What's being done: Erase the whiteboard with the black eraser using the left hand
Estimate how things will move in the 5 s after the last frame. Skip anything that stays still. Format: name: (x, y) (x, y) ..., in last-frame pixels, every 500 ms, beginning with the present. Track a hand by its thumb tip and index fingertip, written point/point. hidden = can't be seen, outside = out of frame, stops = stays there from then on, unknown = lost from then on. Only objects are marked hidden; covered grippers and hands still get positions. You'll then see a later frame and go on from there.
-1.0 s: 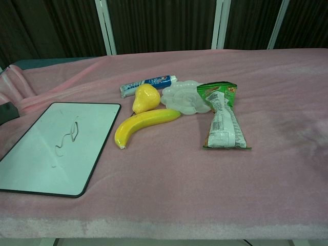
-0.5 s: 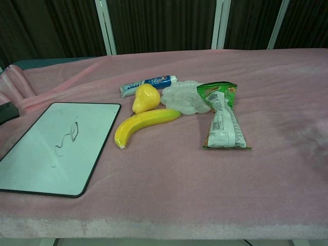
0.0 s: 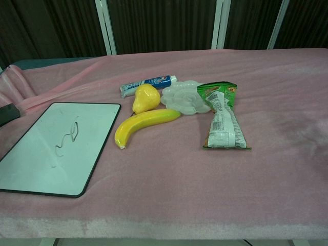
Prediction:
black eraser: (1, 116) (3, 110) (29, 118) (45, 140) (51, 138) (56, 129) (56, 119) (35, 103) (7, 108) (11, 117) (11, 117)
left robot hand: outside (0, 120)/(4, 101) (8, 128)/(33, 105) (23, 151)/(51, 128) (33, 149)/(58, 126) (41, 139)/(62, 118) (44, 126)/(60, 108) (25, 110)/(38, 92) (0, 114)/(9, 92) (0, 110)/(16, 77) outside

